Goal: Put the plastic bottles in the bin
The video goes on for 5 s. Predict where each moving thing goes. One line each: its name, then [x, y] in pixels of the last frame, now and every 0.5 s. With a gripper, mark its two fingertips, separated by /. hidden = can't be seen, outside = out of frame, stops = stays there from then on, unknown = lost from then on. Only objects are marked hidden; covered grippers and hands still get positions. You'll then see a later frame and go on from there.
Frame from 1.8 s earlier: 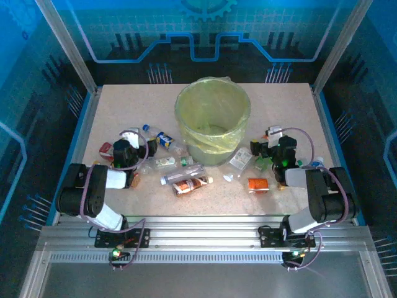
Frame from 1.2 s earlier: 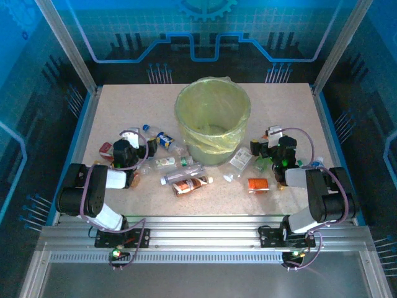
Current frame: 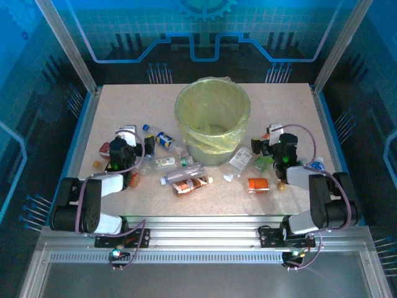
clear bottle with blue label and white cap: [312, 174] [312, 174] [312, 174] [312, 174] [312, 174] [311, 171] [307, 151] [303, 131] [256, 81] [216, 89] [208, 109]
robot's left gripper: [129, 135]/[149, 135] [118, 125]/[140, 124] [115, 126]/[137, 123] [115, 126]/[137, 123] [115, 126]/[137, 124] [115, 126]/[137, 124] [114, 125]/[137, 123] [113, 125]/[136, 122] [113, 127]/[135, 123] [113, 130]/[134, 123] [110, 134]/[130, 124]
robot's right gripper: [256, 138]/[276, 135] [280, 123]/[303, 130] [311, 159]/[330, 178] [308, 166]/[321, 184] [307, 171]/[321, 187] [304, 174]/[318, 188] [309, 175]/[318, 184] [303, 138]/[315, 145] [259, 89]/[273, 91] [204, 96]/[217, 90] [208, 122]/[218, 115]

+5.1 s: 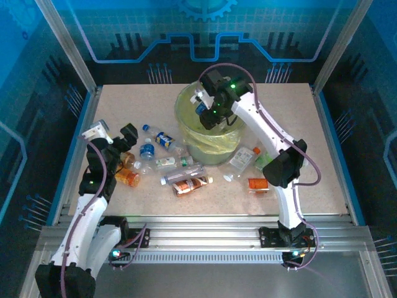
clear bottle with blue label and white cap: [208, 113] [207, 120] [215, 129] [218, 132] stops
orange juice bottle with yellow cap: [118, 174] [118, 174] [118, 174] [118, 174] [118, 174] [117, 175] [116, 177] [112, 179] [100, 167] [105, 140] [154, 123]
robot's left gripper: [109, 134]/[129, 125] [103, 141]/[123, 129] [101, 150]/[120, 136] [100, 168]/[118, 152] [99, 179]/[113, 161] [106, 179]/[116, 160] [109, 184]/[116, 168] [108, 185]/[112, 174] [95, 174]/[98, 163] [93, 128]/[99, 120] [164, 73]/[173, 72]
robot's right gripper: [208, 125]/[218, 117] [210, 134]/[218, 127] [206, 132]/[221, 120] [203, 119]/[220, 106] [214, 104]/[236, 93] [223, 106]/[247, 97] [224, 104]/[248, 96] [224, 103]/[249, 96] [229, 107]/[254, 100] [251, 105]/[277, 104] [280, 128]/[305, 137]

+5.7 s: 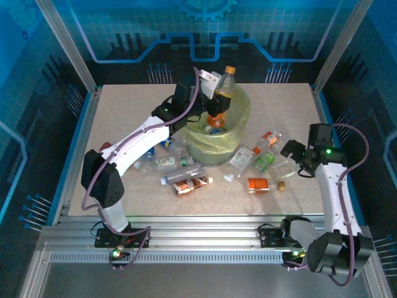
orange juice bottle with yellow cap: [221, 98] [218, 110] [220, 112] [213, 124] stops
robot's left gripper: [222, 94]/[230, 99] [219, 107]/[227, 112] [217, 109]/[229, 116] [215, 107]/[230, 117] [195, 91]/[217, 100] [166, 101]/[191, 106] [160, 102]/[185, 106] [160, 103]/[186, 108] [160, 104]/[185, 109] stops
robot's right gripper: [288, 152]/[308, 166] [288, 163]/[308, 178] [290, 172]/[309, 188] [292, 172]/[310, 189] [293, 173]/[310, 190] [284, 173]/[300, 191] [265, 177]/[280, 195] [259, 175]/[274, 193] [256, 179]/[272, 197] [254, 182]/[269, 197] [257, 187]/[267, 195]

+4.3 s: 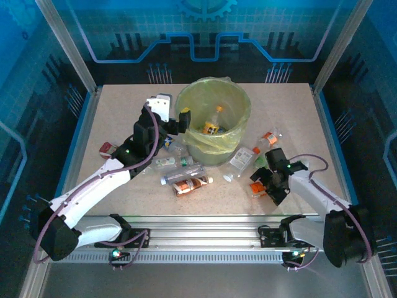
bottle with orange label and gold cap: [264, 187] [261, 189] [265, 184] [271, 150] [251, 103] [224, 97] [214, 111] [212, 122] [210, 133] stops
robot's left gripper: [159, 104]/[185, 108] [157, 104]/[182, 108] [155, 104]/[181, 108] [150, 106]/[175, 107] [143, 112]/[167, 109] [141, 117]/[165, 112] [143, 118]/[167, 114] [144, 119]/[168, 115] [145, 120]/[168, 116] [143, 121]/[166, 117] [142, 122]/[165, 117]
robot's right gripper: [255, 181]/[271, 198] [255, 185]/[267, 196] [261, 185]/[271, 193] [267, 146]/[279, 152] [245, 92]/[259, 92] [208, 97]/[221, 92] [207, 114]/[219, 109] [200, 126]/[213, 119] [194, 130]/[210, 120] [209, 110]/[232, 99] [271, 124]/[296, 130]

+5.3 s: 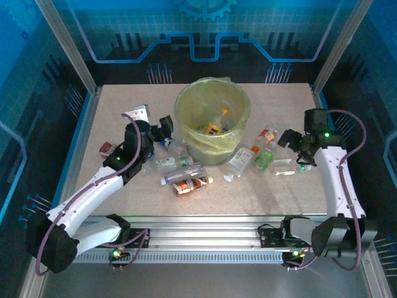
clear bottle with green neck band: [290, 167] [290, 167] [290, 167] [290, 167] [289, 167] [288, 165] [291, 153] [294, 142] [264, 113] [228, 84] [221, 98]
robot's right gripper: [285, 143]/[306, 156] [281, 157]/[298, 173] [280, 155]/[295, 172] [280, 156]/[294, 173] [279, 161]/[294, 177] [280, 164]/[293, 178] [284, 167]/[293, 175] [287, 145]/[298, 152] [271, 105]/[286, 108] [222, 89]/[236, 86] [207, 108]/[219, 102]

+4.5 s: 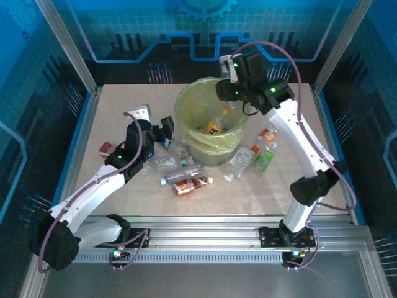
clear bottle with green neck band: [228, 84] [220, 99] [214, 111] [210, 123] [208, 129] stops
robot's right gripper: [221, 89]/[235, 86] [207, 108]/[219, 103] [208, 120]/[219, 114] [205, 130]/[220, 122] [203, 131]/[223, 121] [212, 110]/[236, 100] [256, 116]/[282, 117] [263, 146]/[284, 153] [260, 150]/[280, 158] [260, 151]/[278, 158] [262, 154]/[276, 160]

